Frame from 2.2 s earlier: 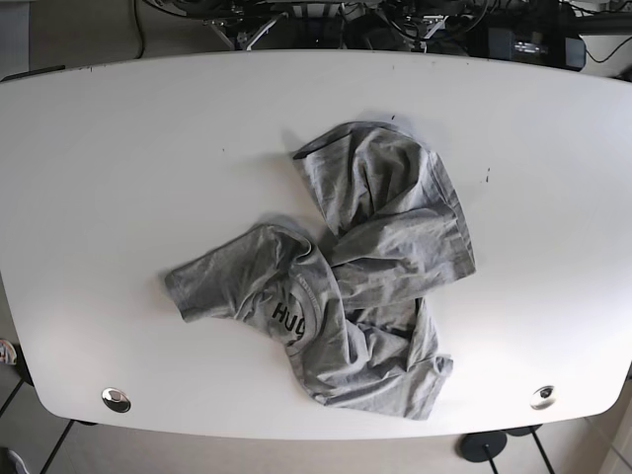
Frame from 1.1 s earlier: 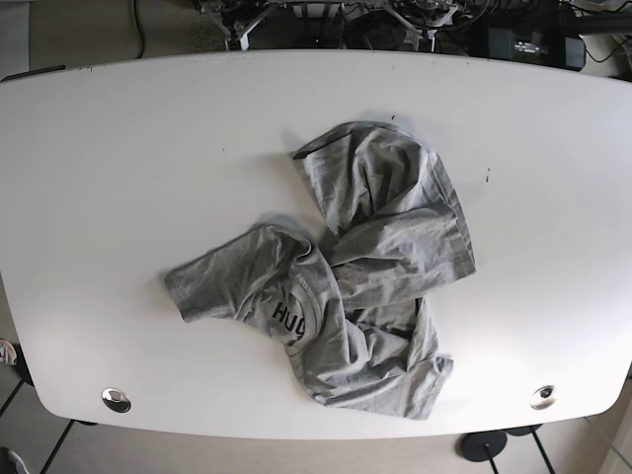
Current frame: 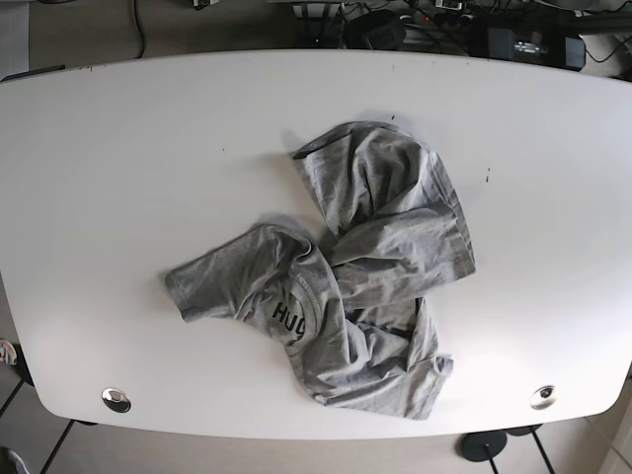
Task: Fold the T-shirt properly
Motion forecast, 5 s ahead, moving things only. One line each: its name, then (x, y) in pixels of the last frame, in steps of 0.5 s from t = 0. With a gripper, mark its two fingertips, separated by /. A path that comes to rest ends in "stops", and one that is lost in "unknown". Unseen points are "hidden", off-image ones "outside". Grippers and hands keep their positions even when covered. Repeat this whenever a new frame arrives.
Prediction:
robot's left gripper: outside (490, 11)/(454, 6) (499, 44)/(462, 39) (506, 49)/(454, 42) (506, 61)/(454, 54) (507, 66)/(454, 60) (524, 82)/(471, 77) (529, 131)/(477, 129) (517, 231)/(462, 233) (490, 255)/(443, 258) (460, 252)/(452, 252)
robot's right gripper: outside (217, 1)/(207, 2) (218, 85)/(207, 86) (238, 151)/(194, 156) (290, 233)/(247, 242) (313, 273)/(274, 277) (318, 266)/(302, 266) (312, 268)/(310, 269) (292, 255)/(290, 255) stops

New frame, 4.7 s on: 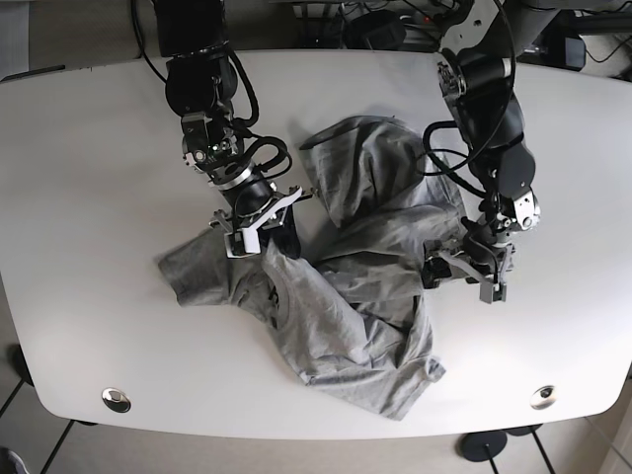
grey T-shirt: (344, 269) (345, 269) (362, 271) (376, 329) (362, 391) (358, 274) (364, 183) stops
robot's left gripper: (468, 258)/(432, 262) (473, 243)/(465, 243) (489, 246)/(488, 246) (584, 402)/(583, 402) outside (608, 223)/(606, 223) (622, 105)/(620, 105) (607, 162)/(606, 162) (578, 175)/(577, 175) stops
robot's right gripper: (292, 252)/(290, 252) (292, 253)/(290, 253) (286, 287)/(284, 287) (208, 461)/(205, 461) outside (167, 232)/(165, 231) (185, 131)/(183, 130) (188, 167)/(186, 167) (213, 178)/(173, 169) (255, 115)/(216, 108) (259, 93)/(257, 93)

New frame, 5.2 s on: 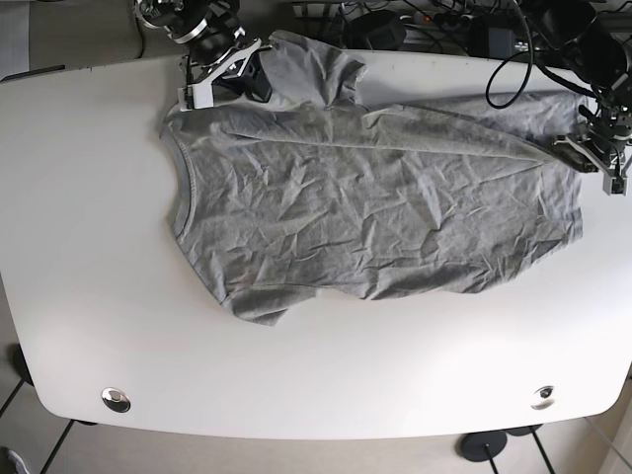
grey T-shirt: (365, 183) (365, 184) (365, 184) (367, 188) (368, 192) (369, 196) (371, 201) (371, 201) (373, 201) (375, 200) (382, 164)
robot's left gripper: (591, 176)/(590, 176) (591, 176)/(589, 176) (590, 177)/(589, 177) (590, 177)/(589, 177) (590, 177)/(589, 177) (590, 177)/(589, 177) (599, 175)/(598, 175) (630, 191)/(596, 192) (615, 127)/(581, 130) (573, 123)/(572, 123) (598, 92)/(597, 92)
robot's right gripper: (261, 102)/(259, 102) (238, 184)/(236, 184) (261, 99)/(234, 99) (291, 87)/(278, 87) (288, 100)/(286, 100) (279, 198)/(277, 198) (246, 229)/(216, 230) (220, 129)/(178, 135) (200, 133)/(186, 134) (196, 133)/(193, 133) (195, 84)/(192, 85)

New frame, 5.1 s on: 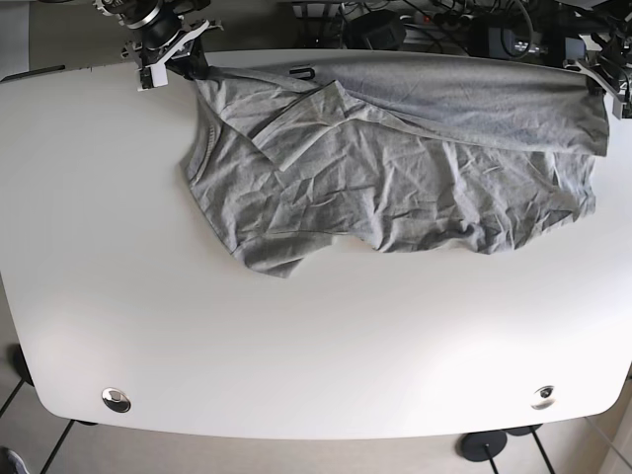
grey T-shirt: (383, 155) (385, 151) (387, 147) (387, 147) (387, 147) (387, 147) (387, 147) (387, 147) (387, 138) (387, 127) (387, 117)
robot's left gripper: (599, 90)/(598, 90) (606, 85)/(605, 85) outside/(624, 110) outside/(603, 187) (621, 224)/(588, 226) (614, 225)/(575, 226) (610, 208)/(568, 213) (604, 195)/(569, 200) (596, 223)/(594, 224) (593, 189)/(591, 190) (604, 152)/(600, 153)
robot's right gripper: (198, 78)/(195, 78) (185, 80)/(155, 79) (210, 87)/(179, 92) (208, 196)/(174, 204) (238, 250)/(207, 257) (245, 246)/(243, 246) (245, 246)/(243, 246) (244, 246)/(242, 246) (233, 251)/(231, 252) (219, 195)/(216, 195) (215, 129)/(207, 130)

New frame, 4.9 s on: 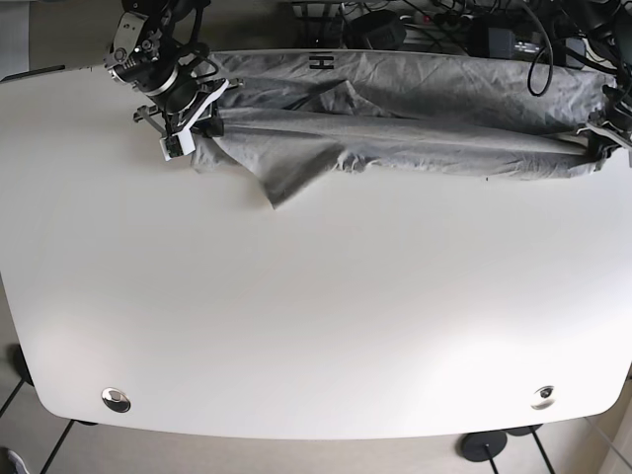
grey T-shirt: (387, 118) (387, 117) (387, 117) (392, 115) (402, 111) (406, 106) (406, 113) (410, 130) (377, 171) (386, 168) (393, 166)
robot's left gripper: (603, 158)/(601, 159) (629, 178)/(599, 180) (591, 178)/(564, 179) (594, 187)/(593, 187) (628, 165)/(628, 165) (626, 120)/(607, 121) (604, 97)/(592, 97) (595, 124)/(587, 124) (567, 165)/(558, 164) outside/(605, 172) outside/(613, 191)
robot's right gripper: (213, 134)/(211, 135) (235, 145)/(187, 156) (290, 174)/(249, 188) (295, 186)/(292, 187) (294, 134)/(292, 135) (292, 92)/(266, 104) (334, 111)/(315, 122) (279, 140)/(272, 142) (212, 181)/(205, 183) (247, 171)/(239, 174) (246, 171)/(238, 174)

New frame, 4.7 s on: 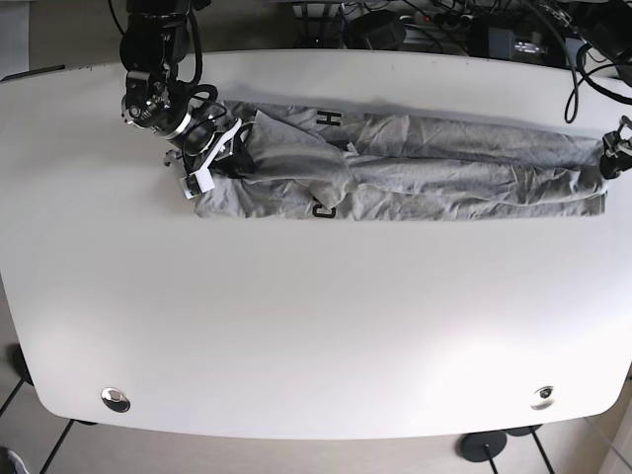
grey T-shirt: (393, 166) (393, 166) (393, 166) (393, 165) (363, 162) (354, 162) (354, 162) (354, 164) (355, 164) (353, 181) (350, 194)
robot's left gripper: outside/(609, 175) (626, 188)/(601, 194) (616, 175)/(591, 181) (595, 171)/(592, 171) (468, 175)/(465, 173) (440, 180)/(423, 169) (468, 219)/(439, 201) (491, 176)/(489, 176) (496, 179)/(495, 178) (452, 180)/(451, 179) (416, 180)/(414, 180)
robot's right gripper: (246, 171)/(239, 174) (246, 171)/(238, 174) (245, 172)/(237, 175) (245, 173)/(237, 175) (245, 173)/(237, 175) (245, 173)/(237, 175) (253, 189)/(240, 193) (208, 181)/(176, 176) (284, 164)/(251, 166) (263, 193)/(259, 193) (350, 222)/(346, 223)

